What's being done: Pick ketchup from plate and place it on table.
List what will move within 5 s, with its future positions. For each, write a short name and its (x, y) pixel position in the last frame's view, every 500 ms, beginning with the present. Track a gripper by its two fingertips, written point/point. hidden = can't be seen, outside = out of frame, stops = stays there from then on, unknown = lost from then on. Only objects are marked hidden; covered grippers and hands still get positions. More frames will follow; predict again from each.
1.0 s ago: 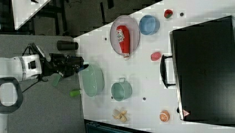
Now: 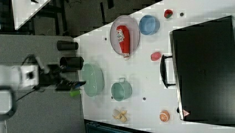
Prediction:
red ketchup bottle: (123, 40) (123, 40) (123, 40) (123, 40) (123, 40) (123, 40) (113, 39) (100, 38) (96, 44) (112, 64) (123, 69)
black robot gripper: (86, 82)/(78, 67) (107, 70)/(101, 63) (122, 58)/(116, 57) (127, 47)/(118, 47) (129, 43)/(120, 43) (131, 42)/(121, 43) (122, 42)/(112, 43) (109, 42)/(99, 43) (105, 49)/(95, 50) (120, 69)/(111, 70) (130, 76)/(120, 76)

